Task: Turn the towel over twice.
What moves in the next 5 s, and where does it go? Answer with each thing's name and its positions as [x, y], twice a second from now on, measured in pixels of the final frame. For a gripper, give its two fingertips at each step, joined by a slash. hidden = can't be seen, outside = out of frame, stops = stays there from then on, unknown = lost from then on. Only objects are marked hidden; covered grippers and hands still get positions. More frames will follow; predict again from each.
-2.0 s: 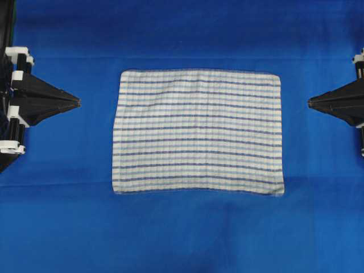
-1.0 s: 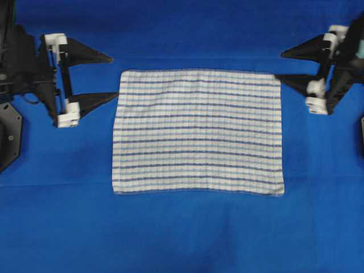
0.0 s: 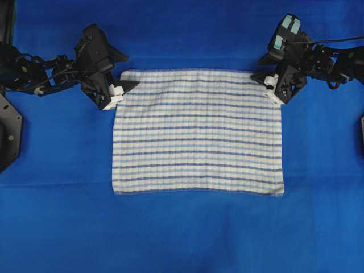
blue-striped white towel: [198, 131] [198, 130] [197, 107] [191, 59] [188, 23] [187, 26] [188, 58] [189, 90] [189, 104] [189, 110] [189, 114]
robot's left gripper: [130, 56]/[142, 83] [130, 72]/[131, 75] [127, 47]/[128, 49] outside outside outside [108, 44]/[109, 47] [114, 120]/[114, 123] [116, 156]/[115, 159] [120, 159]/[119, 163] [129, 143]/[123, 180]
robot's right gripper: [252, 83]/[264, 58] [256, 76]/[260, 67] [260, 53]/[265, 44] outside outside outside [279, 71]/[283, 59] [267, 122]/[269, 111] [259, 163]/[260, 152] [253, 168]/[254, 157] [253, 175]/[256, 143]

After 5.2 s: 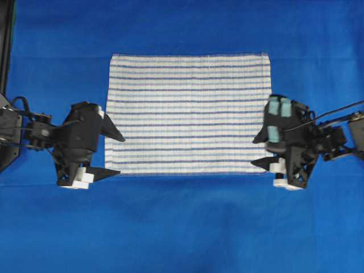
blue-striped white towel: [189, 115] [189, 115] [189, 115] [189, 115] [189, 115] [189, 115] [189, 114] [189, 90] [193, 51] [195, 20] [192, 20]
robot's left gripper: [128, 140]/[121, 179] [112, 124]/[103, 168] [110, 111]/[103, 155] [122, 60]/[129, 98] [120, 42]/[132, 75] [124, 44]/[136, 73] [127, 62]/[128, 65] [125, 29]/[126, 31] outside outside outside
robot's right gripper: [253, 170]/[256, 135] [270, 154]/[269, 112] [266, 140]/[268, 99] [252, 88]/[263, 55] [245, 74]/[258, 47] [245, 71]/[257, 46] [250, 65]/[254, 56] [257, 43]/[262, 34] outside outside [277, 10]/outside

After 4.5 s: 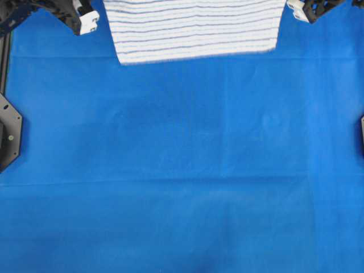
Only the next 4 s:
blue-striped white towel: [195, 19] [192, 20] [190, 66] [189, 108] [191, 121] [192, 125] [192, 126] stops
robot's left gripper: outside outside/[113, 2] [115, 80]/[116, 83] [122, 147]/[122, 150] [127, 164]/[127, 167] [134, 161]/[125, 196] [135, 150]/[127, 185] [126, 105]/[123, 143] [109, 91]/[106, 130]
robot's right gripper: outside [276, 15]/[284, 3] [266, 105]/[269, 93] [262, 165]/[262, 153] [259, 180]/[259, 169] [256, 194]/[257, 158] [255, 187]/[255, 150] [270, 136]/[273, 95] [289, 118]/[294, 76]

